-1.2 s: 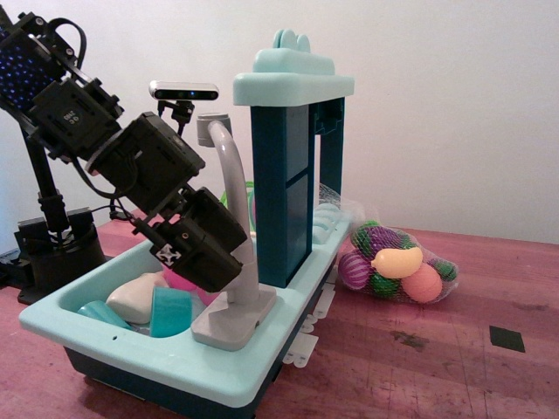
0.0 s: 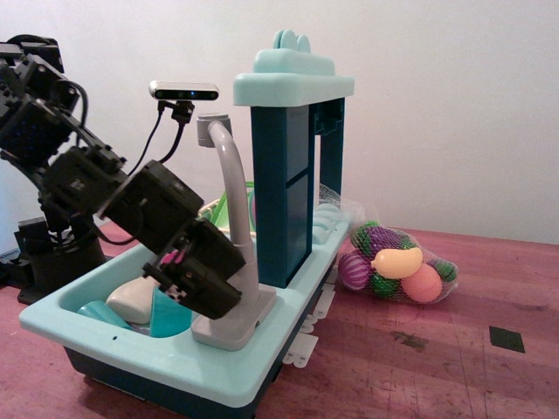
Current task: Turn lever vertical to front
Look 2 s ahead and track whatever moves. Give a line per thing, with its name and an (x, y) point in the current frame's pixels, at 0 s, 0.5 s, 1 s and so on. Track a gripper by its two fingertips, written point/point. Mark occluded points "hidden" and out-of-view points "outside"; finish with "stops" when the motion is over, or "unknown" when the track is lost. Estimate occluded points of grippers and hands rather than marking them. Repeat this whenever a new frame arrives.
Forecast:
black robot gripper: (233, 300)/(240, 263) (222, 292)/(230, 255) (218, 283)/(224, 250) (205, 273)/(210, 243) (155, 266)/(164, 235)

